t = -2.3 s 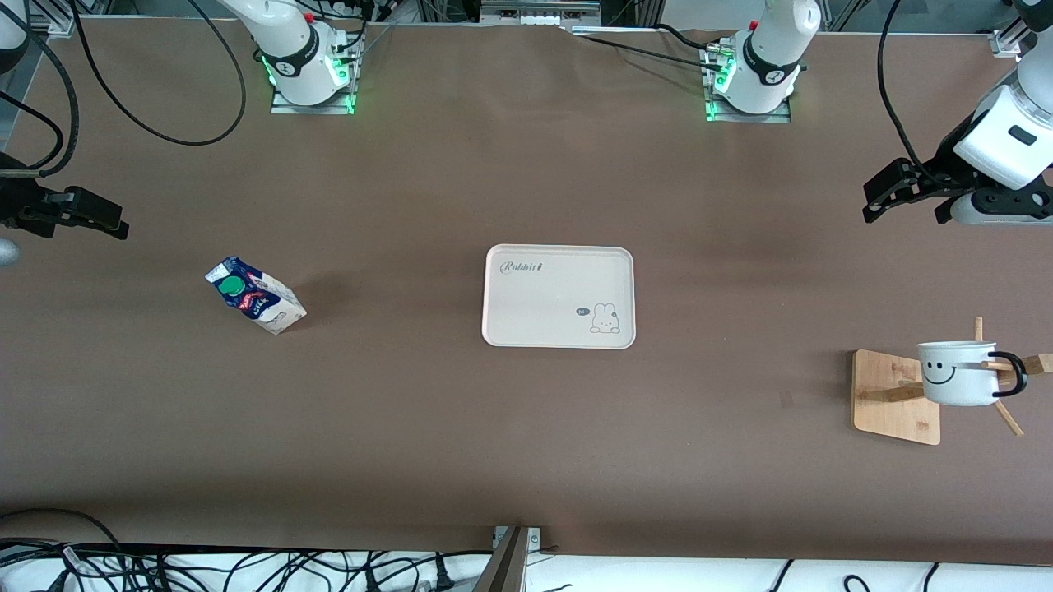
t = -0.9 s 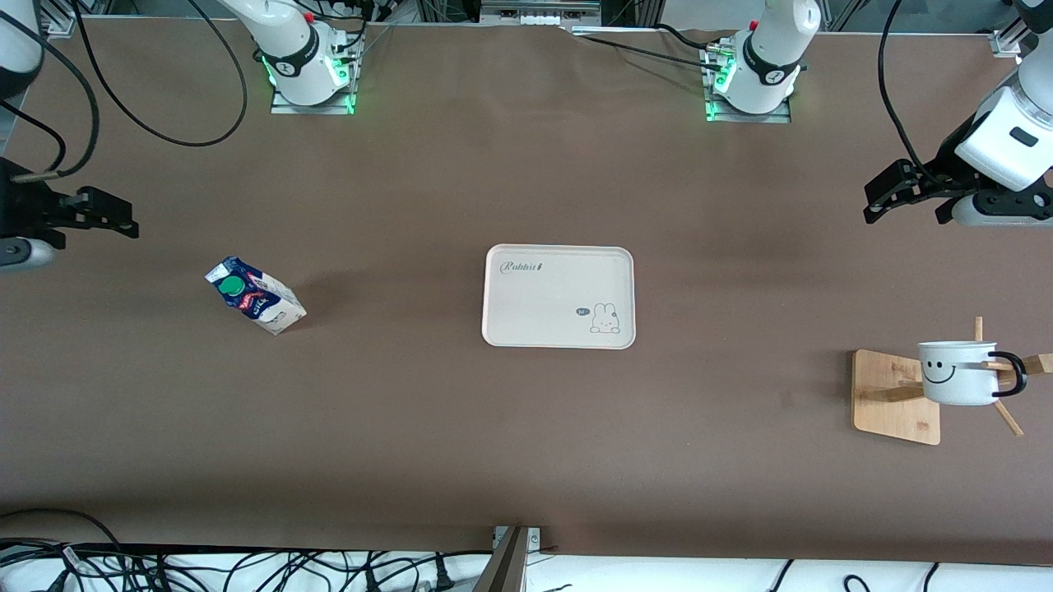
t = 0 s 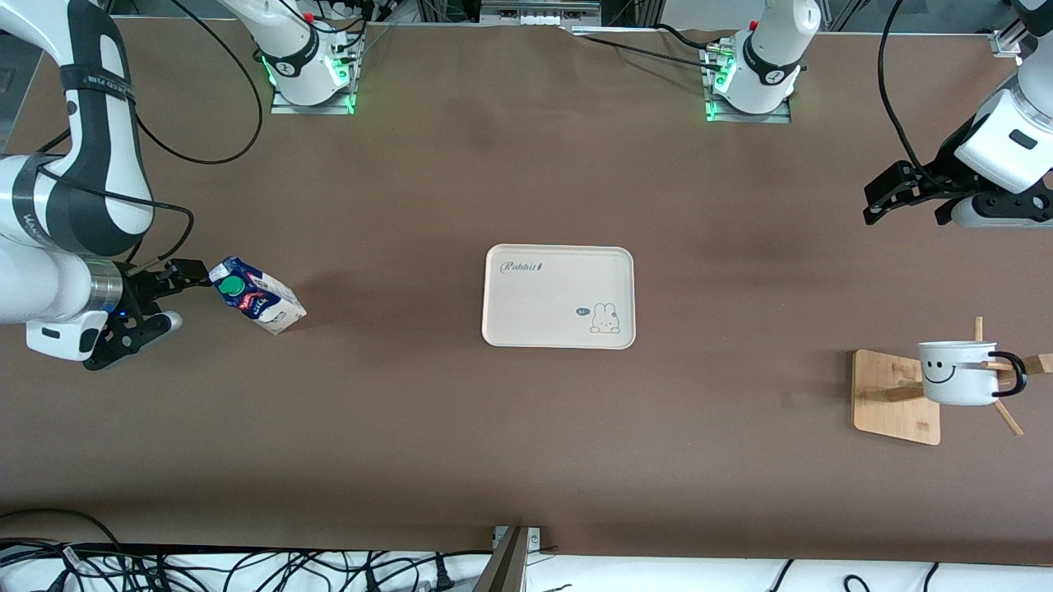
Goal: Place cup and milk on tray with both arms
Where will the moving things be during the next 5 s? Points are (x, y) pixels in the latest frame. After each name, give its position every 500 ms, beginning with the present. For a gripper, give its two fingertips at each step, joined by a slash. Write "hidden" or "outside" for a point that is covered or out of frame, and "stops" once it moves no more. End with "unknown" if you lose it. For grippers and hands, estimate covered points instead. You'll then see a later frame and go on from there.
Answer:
robot's left gripper: (868, 219)/(934, 219) (867, 219)/(933, 219) (866, 219)/(932, 219) (869, 226)/(936, 227) (877, 208)/(944, 208) (864, 219)/(928, 218) (872, 290)/(931, 286) (880, 325)/(935, 320) (882, 328)/(936, 322) (886, 342)/(940, 336) (894, 359)/(950, 354)
robot's right gripper: (158, 307)/(205, 281) (176, 307)/(220, 278) (200, 309)/(242, 279) (205, 307)/(246, 278) (209, 303)/(247, 273) (209, 297)/(247, 267) (212, 296)/(248, 266) (212, 300)/(248, 270) (222, 304)/(257, 274) (233, 298)/(250, 284) (237, 300)/(251, 288)

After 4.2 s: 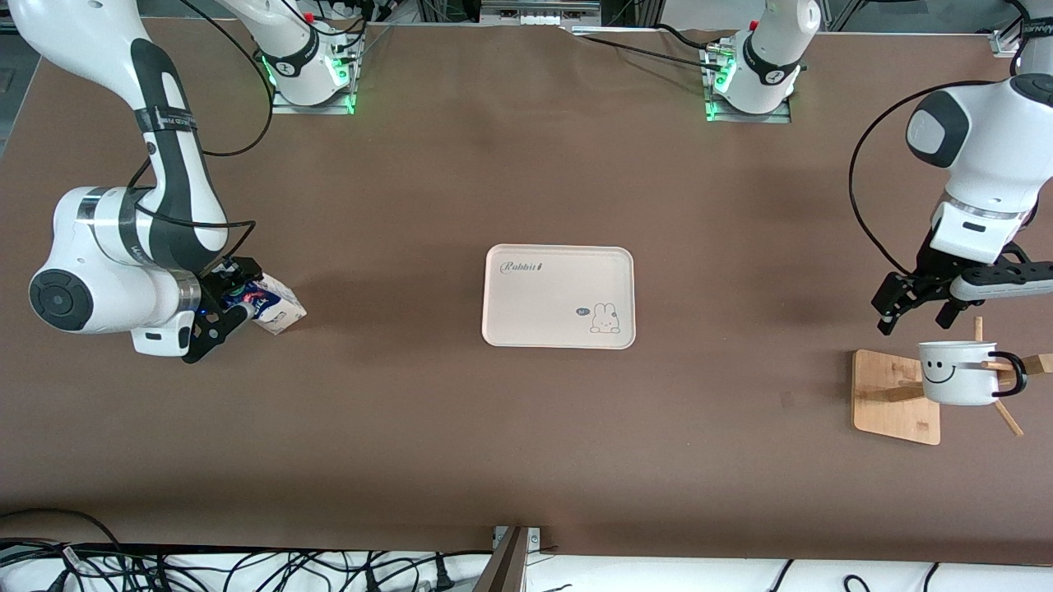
blue and white milk carton: (255, 294) (252, 301) (249, 308) (280, 306) (329, 299) (384, 292) (441, 283) (480, 271) (497, 268) (519, 277) (521, 279)
white smiley mug: (964, 372) (964, 375) (964, 379) (964, 378) (964, 376) (964, 373) (966, 375) (968, 377) (972, 380) (971, 381) (939, 381)
robot's left gripper: (885, 333)/(939, 327) (892, 349)/(947, 344) (895, 365)/(951, 361) (898, 372)/(956, 369) (906, 374)/(966, 371) (909, 364)/(970, 362) (921, 367)/(959, 366) (926, 368)/(954, 368) (932, 367)/(940, 368) (932, 367)/(938, 367) (901, 368)/(907, 368)
robot's right gripper: (225, 302)/(256, 276) (237, 299)/(252, 286) (227, 305)/(243, 293) (220, 299)/(239, 291) (296, 288)/(316, 284) (362, 279)/(383, 278) (437, 266)/(458, 267) (469, 249)/(490, 246) (476, 236)/(494, 231) (507, 260)/(525, 254) (497, 268)/(516, 263)

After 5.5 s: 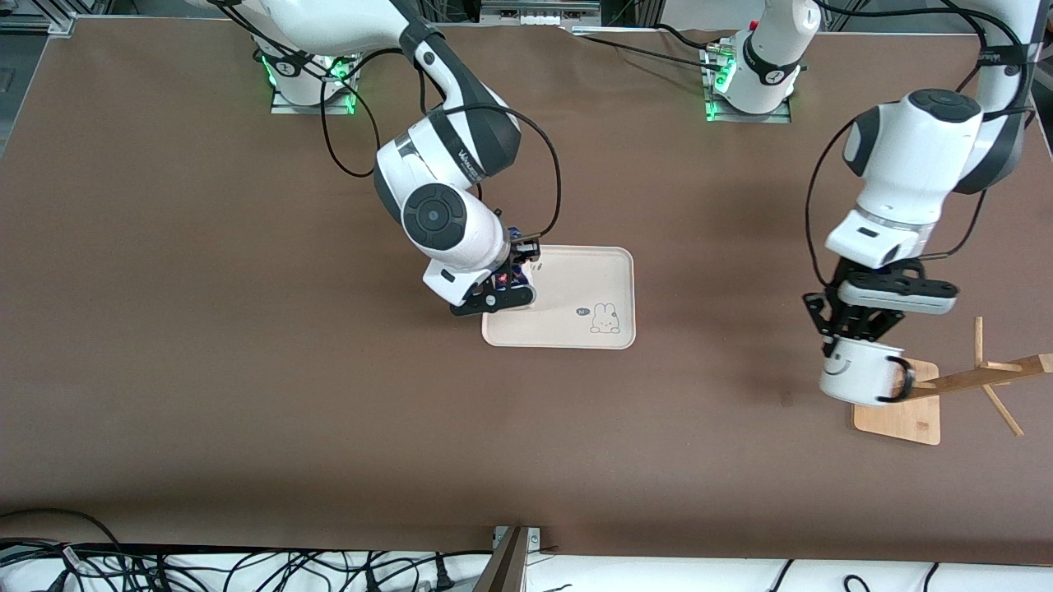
white smiley mug: (864, 372) (790, 329) (759, 298) (734, 281) (700, 277) hidden hidden hidden hidden hidden hidden
robot's left gripper: (831, 356)/(836, 357) (761, 306)/(766, 308) (736, 275)/(741, 276) (718, 257)/(722, 258) (699, 250)/(704, 252) (659, 260)/(664, 262) (627, 268)/(631, 270) (605, 268)/(608, 270) (598, 265)/(602, 266) (599, 267)/(603, 268) (591, 270)/(595, 270)
robot's right gripper: (500, 265)/(517, 262) (505, 269)/(523, 267) (514, 272)/(538, 270) (505, 273)/(552, 270) (471, 268)/(525, 265) (318, 268)/(379, 269) (206, 280)/(269, 289) (205, 303)/(266, 311) (153, 320)/(211, 328) (107, 306)/(174, 312) (39, 261)/(107, 271)

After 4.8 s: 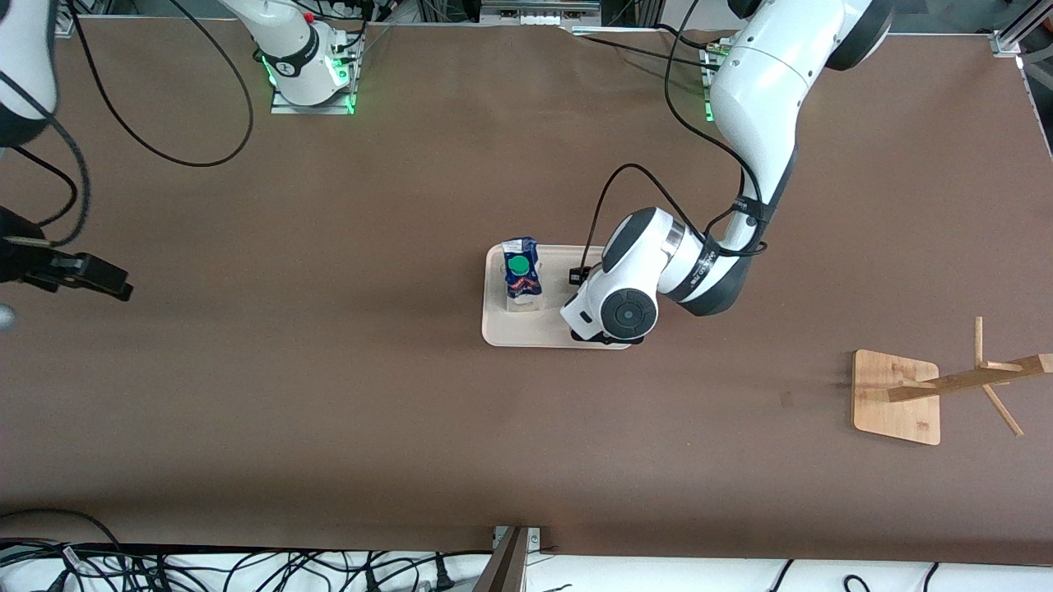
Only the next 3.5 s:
robot's left gripper: (598, 269)/(602, 269) (586, 275)/(590, 275) (578, 276)/(592, 275) (576, 280)/(620, 276) (655, 291)/(708, 280) (807, 255)/(867, 242) (858, 209)/(925, 200) (867, 217)/(932, 208)
robot's right gripper: (59, 285)/(125, 293) (45, 247)/(113, 256) (60, 231)/(126, 239) (72, 230)/(138, 237) stops

